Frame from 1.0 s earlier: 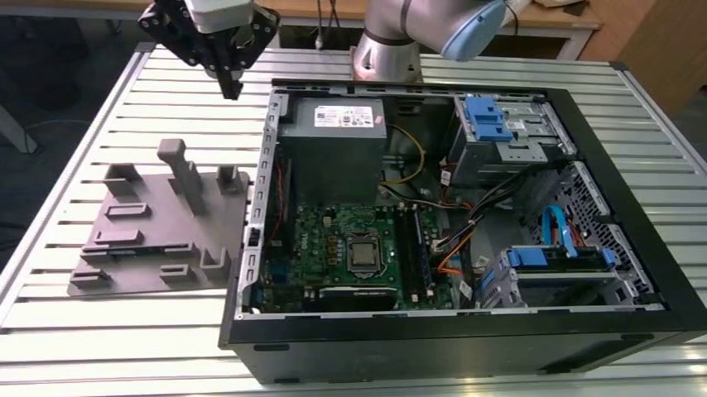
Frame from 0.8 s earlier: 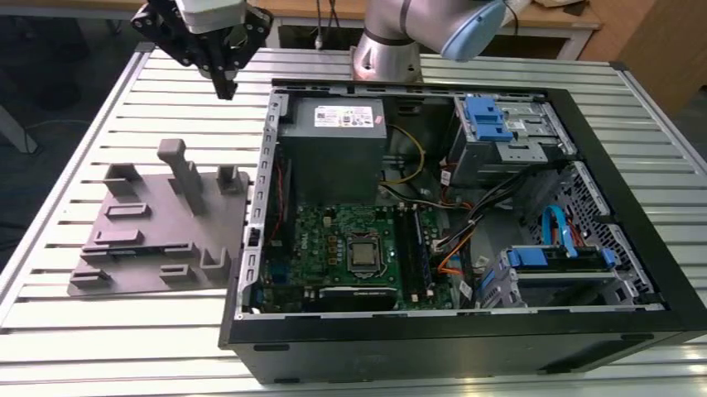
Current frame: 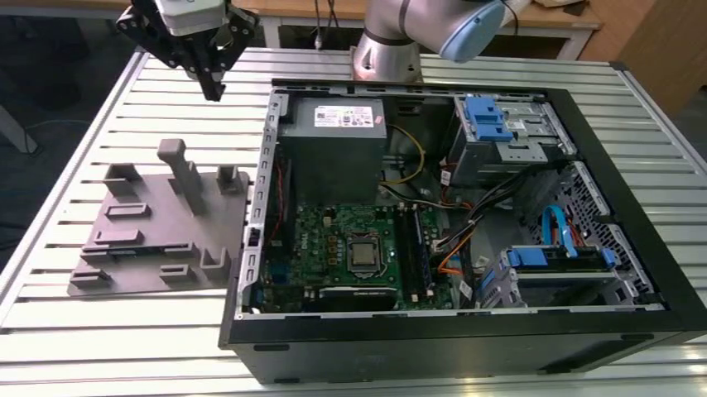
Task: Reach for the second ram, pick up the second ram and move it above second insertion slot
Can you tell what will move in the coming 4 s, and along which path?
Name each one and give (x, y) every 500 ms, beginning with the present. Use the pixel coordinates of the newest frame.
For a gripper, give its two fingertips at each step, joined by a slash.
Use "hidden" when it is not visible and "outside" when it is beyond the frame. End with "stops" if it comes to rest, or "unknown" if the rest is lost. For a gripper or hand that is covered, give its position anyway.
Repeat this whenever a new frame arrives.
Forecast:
robot gripper: (210, 99)/(217, 100) (200, 100)/(207, 102) (191, 102)/(197, 103) (181, 103)/(188, 104) (171, 105)/(178, 107) (160, 115)/(167, 116) (151, 124)/(157, 124) (144, 130)/(150, 131) (138, 135)/(145, 136)

